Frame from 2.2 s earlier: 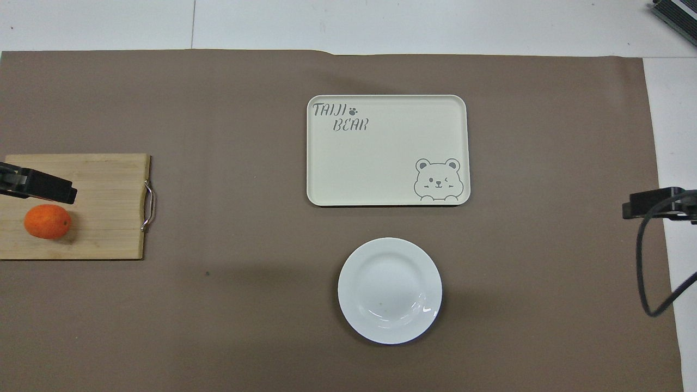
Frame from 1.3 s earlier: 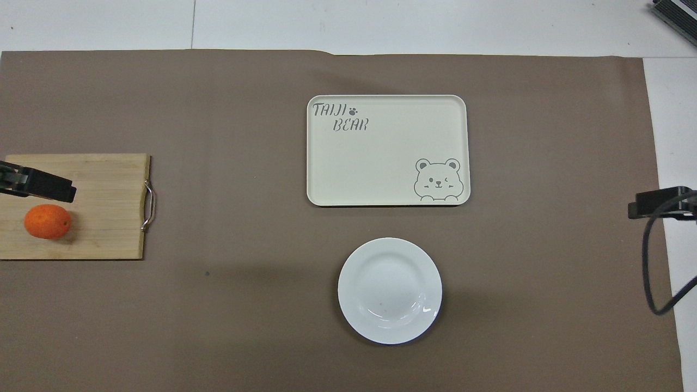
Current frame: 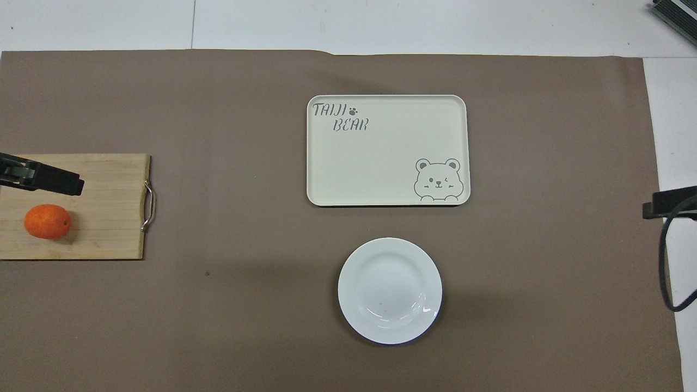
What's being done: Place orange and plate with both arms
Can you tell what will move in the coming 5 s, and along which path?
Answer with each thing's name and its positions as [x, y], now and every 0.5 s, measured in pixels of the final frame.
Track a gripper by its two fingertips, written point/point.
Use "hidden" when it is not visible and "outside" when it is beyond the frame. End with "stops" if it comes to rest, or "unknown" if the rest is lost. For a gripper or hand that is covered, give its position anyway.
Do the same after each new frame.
orange: [48, 221] [48, 221] [48, 221] [48, 221] [48, 221] [48, 221] [48, 222] [55, 217] [78, 207] [253, 224] hidden
robot's left gripper: [69, 183]/[5, 173] [63, 184]/outside [39, 174]/outside [21, 189]/outside [32, 194]/outside [56, 205]/[18, 202] [62, 219]/[26, 216] [63, 216]/[33, 212] [177, 199]/[149, 186] [310, 233]/[278, 223] [389, 273]/[357, 263]
robot's right gripper: outside/[642, 211] outside/[639, 211] outside/[640, 212] outside/[647, 207] outside/[648, 195] outside/[643, 198] outside/[640, 210] stops

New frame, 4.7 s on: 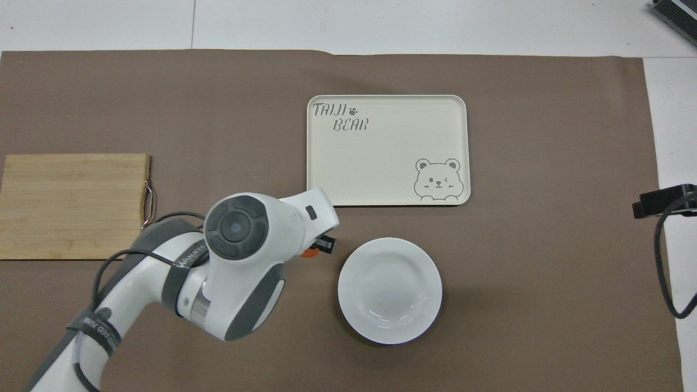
orange: [308, 242] hidden hidden [394, 282] [398, 273] stops
robot's left gripper: [349, 251]/[316, 242] [401, 283]/[369, 273] [411, 294]/[372, 283] [401, 284]/[359, 274] [319, 245]/[275, 241] [197, 200]/[149, 195] [97, 188]/[38, 178] [79, 171]/[14, 160] [78, 199]/[12, 187] stops
robot's right gripper: outside/[641, 210] outside/[641, 210] outside/[641, 210] outside/[640, 210] [669, 203]/[613, 207] [598, 214]/[555, 216] [546, 237]/[515, 243] [511, 256]/[488, 262] [491, 274]/[471, 275] [479, 287]/[460, 285] [458, 289]/[440, 288]

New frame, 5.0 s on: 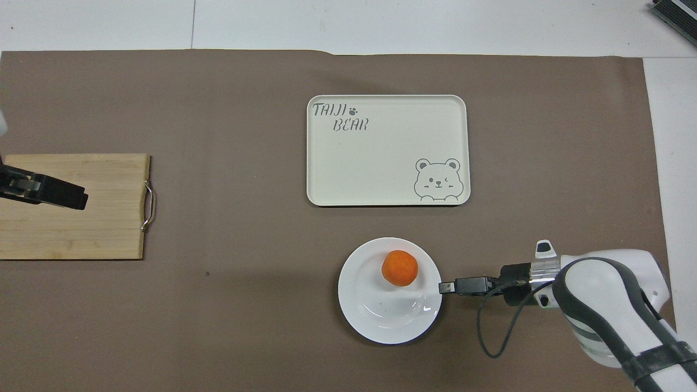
orange: [400, 268] [400, 268] [400, 268] [400, 268] [400, 268] [395, 267] [392, 267] [386, 266] [387, 263] [395, 248] [419, 238]
white round plate: [390, 291] [390, 291] [390, 291] [390, 291] [390, 291] [386, 290] [382, 289] [380, 289] [382, 286] [390, 272] [411, 264]
robot's right gripper: [458, 289]/[440, 288] [452, 288]/[435, 287] [445, 290]/[427, 289] [434, 290]/[415, 289] [433, 289]/[415, 290] [428, 289]/[416, 289] [422, 289]/[419, 289] [421, 288]/[420, 288] [425, 282]/[424, 282] [438, 269]/[438, 269] [486, 250]/[485, 250]

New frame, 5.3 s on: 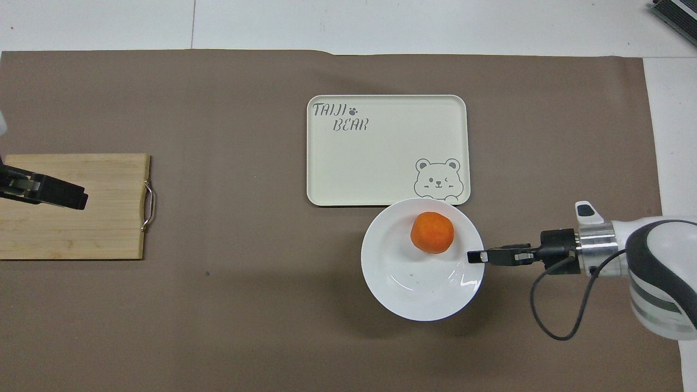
orange: [432, 232] [484, 176] [459, 141] [420, 97] [403, 102] [390, 114] [389, 121] [389, 126] stops
white round plate: [423, 259] [473, 208] [450, 170] [408, 120] [394, 125] [384, 136] [383, 143] [383, 148] stops
robot's right gripper: [509, 237]/[508, 237] [524, 207]/[524, 206] [500, 173]/[500, 172] [449, 128]/[448, 127] [424, 130]/[423, 129] [424, 144]/[423, 143] [422, 150]/[421, 149] [423, 152]/[420, 151] [439, 154]/[423, 148] [470, 145]/[445, 143] [527, 126]/[490, 126]

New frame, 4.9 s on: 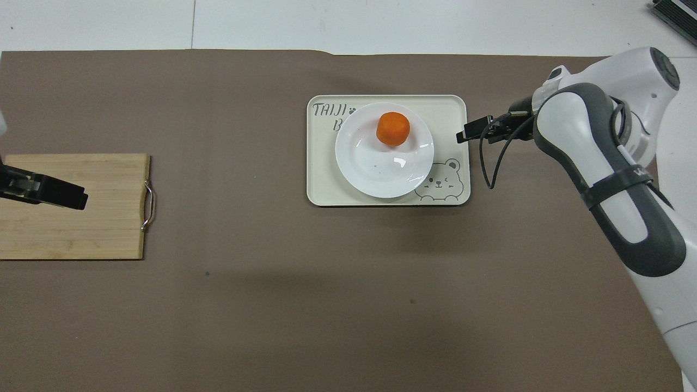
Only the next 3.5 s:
robot's right gripper: [517, 129]/[482, 129] [522, 133]/[478, 131] [564, 140]/[513, 135] [644, 164]/[583, 156] outside/[647, 199] outside/[635, 206] outside/[633, 207] unknown

